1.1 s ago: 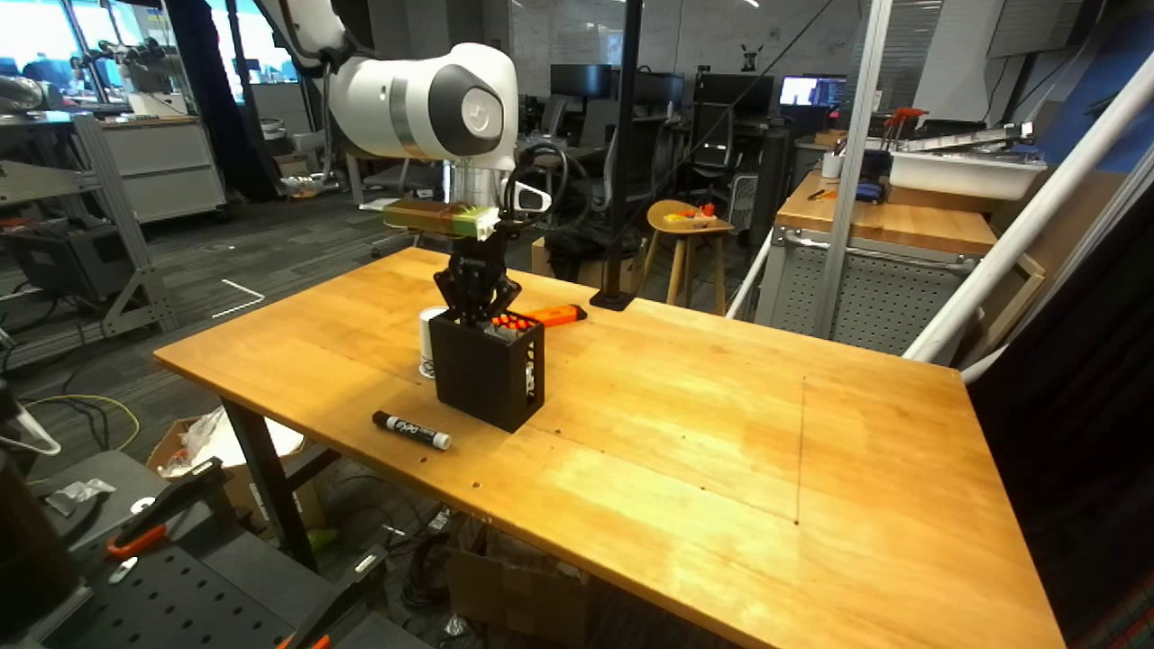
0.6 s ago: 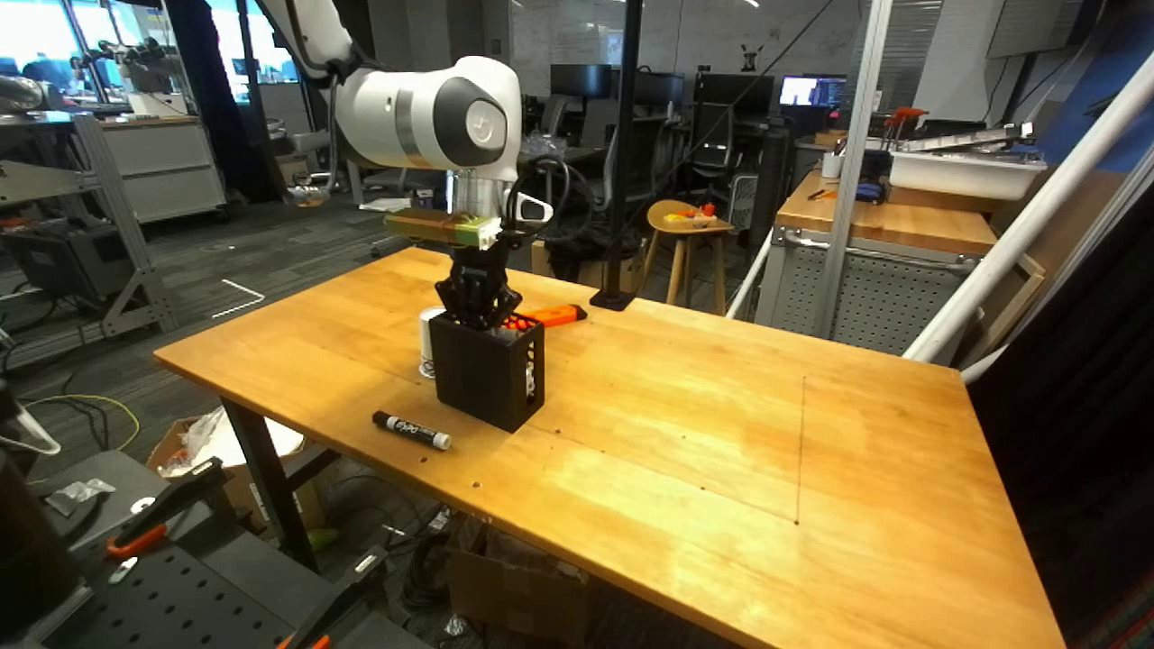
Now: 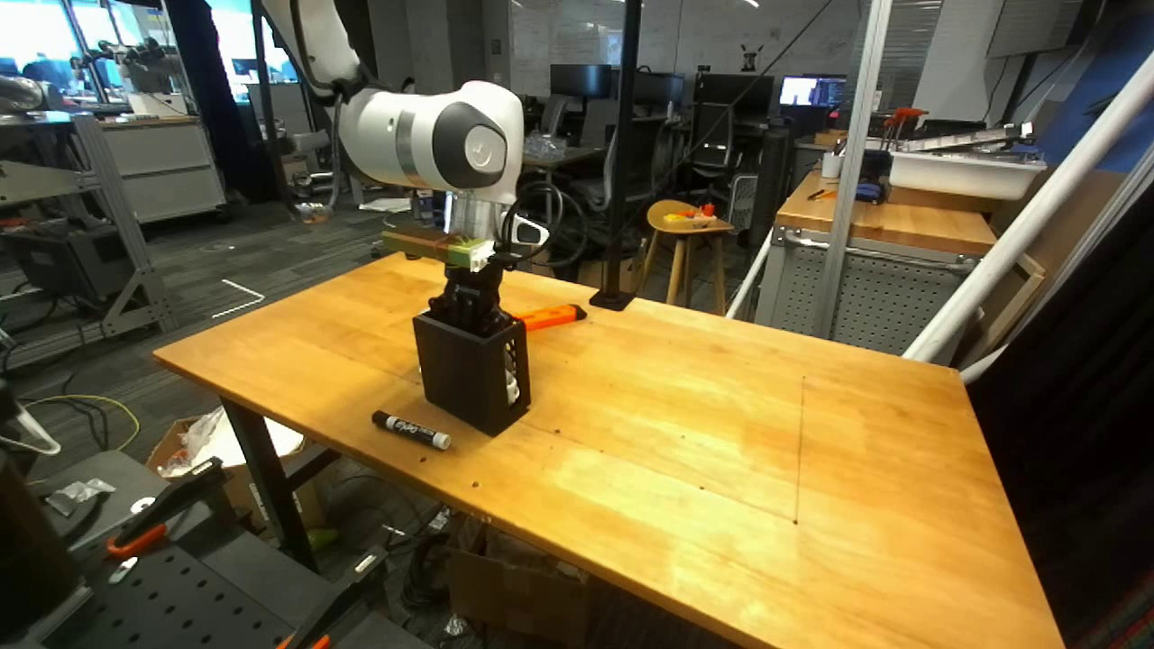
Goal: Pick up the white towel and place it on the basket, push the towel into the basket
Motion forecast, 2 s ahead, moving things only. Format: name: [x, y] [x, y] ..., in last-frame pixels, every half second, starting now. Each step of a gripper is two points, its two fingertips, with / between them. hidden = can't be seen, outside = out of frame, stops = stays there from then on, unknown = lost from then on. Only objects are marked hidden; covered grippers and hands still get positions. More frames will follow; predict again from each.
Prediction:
gripper: [467, 375]/[464, 374] [451, 374]/[448, 373] [466, 335]/[462, 334] [489, 241]/[483, 241] [488, 239]/[479, 238]

